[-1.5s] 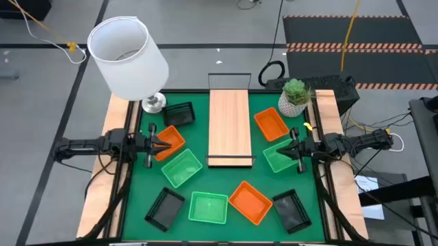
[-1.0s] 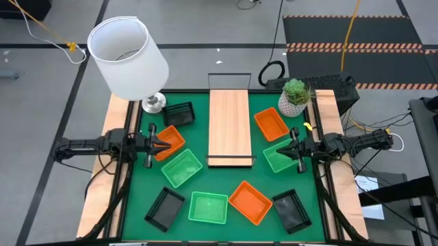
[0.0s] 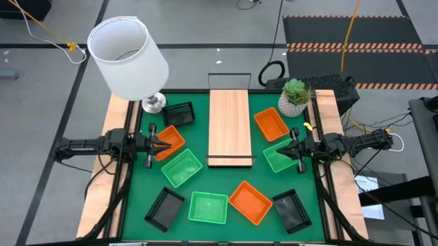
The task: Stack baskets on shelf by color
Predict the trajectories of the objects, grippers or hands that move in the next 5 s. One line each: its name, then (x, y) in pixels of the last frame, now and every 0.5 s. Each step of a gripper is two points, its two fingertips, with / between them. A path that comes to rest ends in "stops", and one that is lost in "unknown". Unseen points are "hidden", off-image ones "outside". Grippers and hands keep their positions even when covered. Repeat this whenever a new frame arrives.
robot's left gripper: (172, 146)/(172, 148) (172, 146)/(172, 148) (172, 146)/(172, 148) (172, 146)/(172, 148) (172, 146)/(172, 148) (171, 145)/(171, 147) (162, 136)/(162, 136) (159, 126)/(159, 126) (168, 125)/(167, 125) stops
robot's right gripper: (276, 153)/(276, 153) (276, 153)/(276, 153) (276, 153)/(276, 153) (276, 153)/(276, 153) (276, 153)/(276, 153) (276, 153)/(276, 153) (276, 153)/(276, 153) (276, 152)/(276, 152) (277, 151)/(277, 151) (285, 131)/(285, 131) (279, 127)/(279, 127)

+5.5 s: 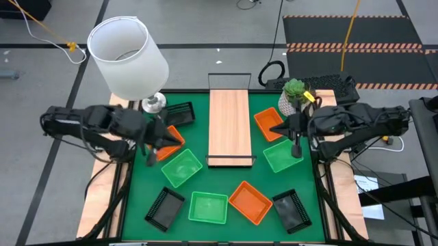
green plastic basket: (182, 168) (182, 168) (182, 168) (182, 168) (182, 167) (182, 165) (182, 165) (182, 156) (196, 146) (213, 136) (224, 136)
robot's left gripper: (184, 144)/(183, 146) (190, 174)/(190, 175) (189, 188)/(189, 189) (181, 178)/(186, 184) (178, 176)/(184, 182) (180, 179)/(183, 182) (180, 180)/(180, 181) (177, 172)/(177, 173) (184, 155)/(185, 155) (203, 149)/(203, 149) (213, 149)/(213, 150)
robot's right gripper: (270, 131)/(270, 131) (262, 151)/(262, 151) (265, 167)/(265, 167) (263, 162)/(263, 162) stops

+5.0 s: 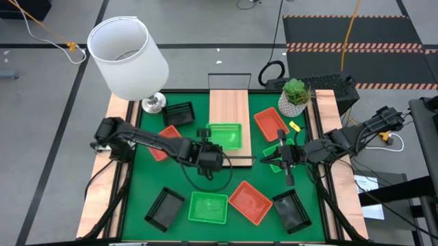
green plastic basket: (224, 136) (226, 139) (224, 137) (224, 133) (227, 132) (230, 131) (233, 131) (234, 135) (231, 140) stops
robot's left gripper: (213, 149)/(213, 150) (215, 149)/(215, 150) (212, 147)/(212, 147) (213, 145)/(213, 146) (217, 144)/(217, 145) (220, 141)/(220, 142) (222, 141)/(222, 142) (222, 142)/(223, 146) (220, 138)/(222, 147) stops
robot's right gripper: (261, 160)/(261, 160) (261, 160)/(261, 160) (261, 160)/(261, 160) (261, 159)/(261, 159) (247, 156)/(247, 152) (244, 146)/(244, 138) (243, 141)/(243, 137) (245, 140)/(245, 140) (243, 145)/(243, 145) (244, 147)/(244, 146) (244, 149)/(244, 147)

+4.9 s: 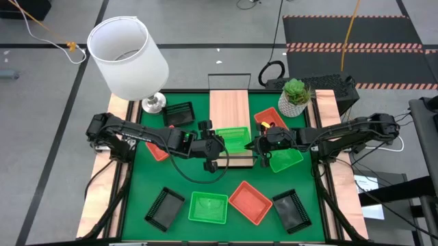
robot's left gripper: (221, 137)/(222, 147) (221, 137)/(222, 147) (221, 135)/(222, 145) (215, 128)/(218, 137) (214, 128)/(217, 137) (214, 128)/(217, 137) (198, 133)/(199, 139) (206, 142)/(206, 142) (210, 143)/(210, 143) (212, 144)/(212, 145) (213, 146)/(212, 147)
robot's right gripper: (244, 148)/(244, 146) (246, 147)/(245, 141) (250, 125)/(251, 120) (245, 121)/(245, 121) (242, 128)/(242, 128) (242, 132)/(242, 132) (252, 125)/(252, 125) (255, 125)/(255, 125) (255, 125)/(255, 125) (255, 125)/(255, 125) (256, 134)/(256, 134)

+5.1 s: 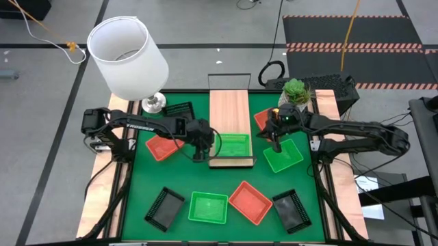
robot's left gripper: (211, 147)/(211, 147) (208, 146)/(208, 146) (208, 146)/(208, 146) (208, 146)/(208, 146) (209, 147)/(209, 148) (213, 146)/(213, 146) (213, 138)/(213, 139) (209, 134)/(209, 134) (203, 133)/(203, 133) stops
robot's right gripper: (256, 136)/(256, 135) (250, 139)/(250, 139) (248, 137)/(248, 137) (249, 134)/(249, 134) (252, 132)/(252, 132) (252, 132)/(252, 132) (251, 133)/(251, 133) (253, 130)/(253, 130) (263, 134)/(264, 129) stops

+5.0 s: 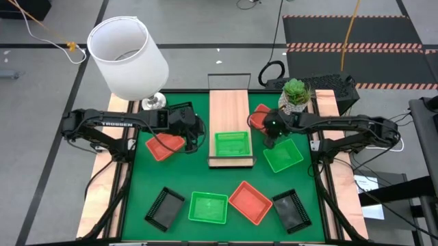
orange plastic basket: (266, 121) (264, 118) (265, 109) (259, 98) (244, 90) (230, 89) (226, 94) stops
robot's right gripper: (263, 131)/(264, 131) (264, 123)/(264, 123) (267, 118)/(267, 118) (262, 110)/(262, 110) (250, 99)/(250, 99) (235, 99)/(235, 99) (233, 102)/(233, 102) stops

